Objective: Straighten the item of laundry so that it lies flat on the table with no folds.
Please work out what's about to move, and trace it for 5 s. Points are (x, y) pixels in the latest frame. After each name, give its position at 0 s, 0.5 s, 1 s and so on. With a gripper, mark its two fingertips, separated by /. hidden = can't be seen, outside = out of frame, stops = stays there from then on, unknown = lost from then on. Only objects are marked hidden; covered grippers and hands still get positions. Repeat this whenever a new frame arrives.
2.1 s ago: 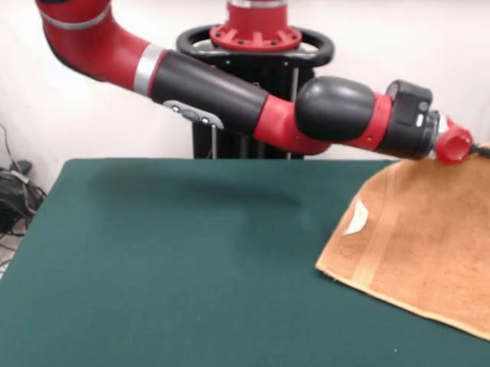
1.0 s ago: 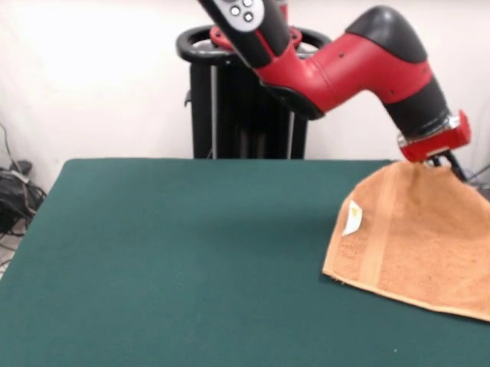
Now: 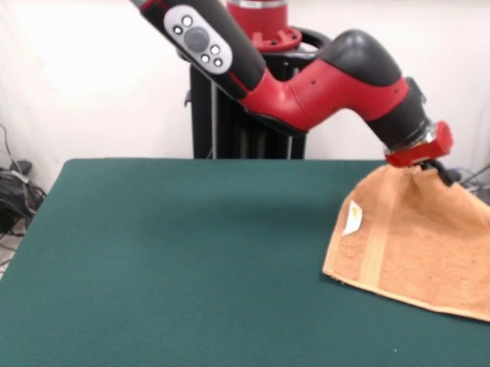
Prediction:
orange towel: (423, 244) (424, 240) (426, 234) (425, 229) (425, 227) (425, 228) (422, 232) (416, 236) stops
gripper: (451, 182)/(451, 182) (470, 172)/(470, 172) (476, 166)/(476, 166) (479, 163)/(479, 163) (481, 162)/(481, 162) outside/(478, 166) outside/(476, 166) (476, 133)/(455, 138) (434, 90)/(412, 93) (407, 128)/(386, 133) (402, 147)/(381, 155)

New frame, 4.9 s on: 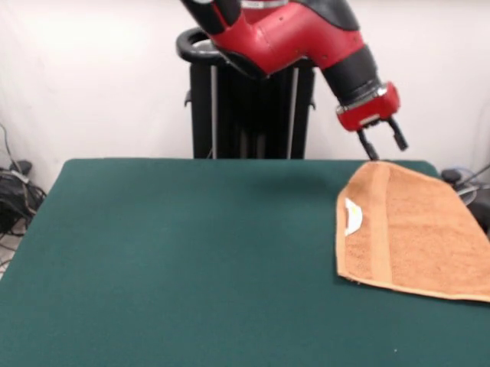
gripper: (404, 146)/(384, 154) (388, 150)/(369, 155) (366, 154)/(347, 157) (339, 153)/(320, 154) (311, 143)/(292, 142) (302, 165)/(282, 163) (304, 194)/(283, 193) (303, 213)/(281, 211) (300, 232)/(277, 229) (303, 251)/(279, 247) (332, 263)/(308, 259)

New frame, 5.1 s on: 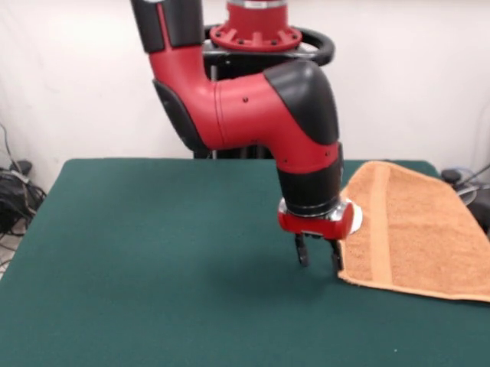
gripper: (336, 267)/(312, 263) (337, 268)/(314, 264) (338, 269)/(315, 265) (340, 268)/(318, 265) (359, 264)/(337, 263) (392, 256)/(370, 257) (396, 254)/(373, 256) (391, 254)/(391, 254) (390, 253)/(390, 253) (367, 245)/(367, 245) (340, 234)/(340, 234)

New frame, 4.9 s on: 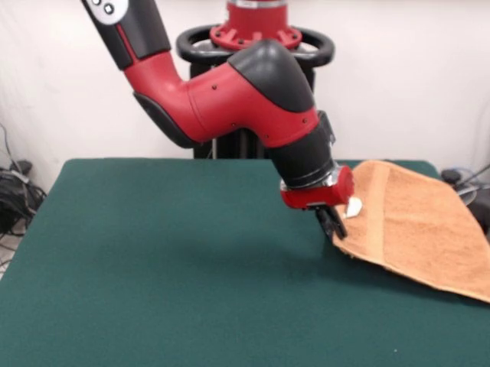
orange towel: (416, 229) (410, 228) (401, 233) (380, 233) (365, 230) (352, 229) (349, 230) (342, 231) (331, 231) (321, 230) (312, 230)
gripper: (342, 236)/(342, 236) (329, 228)/(329, 228) (296, 224)/(296, 224) (268, 211)/(268, 211) (248, 199)/(248, 199) (239, 195)/(239, 195) (237, 201)/(237, 201) (228, 207)/(228, 207) (217, 208)/(217, 208) (207, 208)/(207, 208) (196, 208)/(196, 208)

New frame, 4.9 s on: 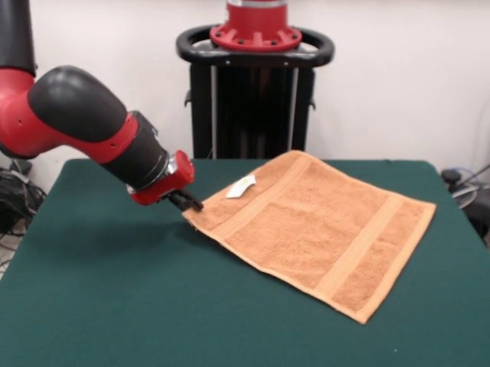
gripper: (199, 208)/(199, 208) (192, 206)/(190, 207) (191, 199)/(173, 210) (178, 183)/(160, 194) (176, 149)/(155, 160) (244, 186)/(220, 193) (336, 190)/(310, 195) (310, 180)/(286, 180) (300, 175)/(277, 174) (284, 172)/(284, 172) (285, 171)/(285, 171)

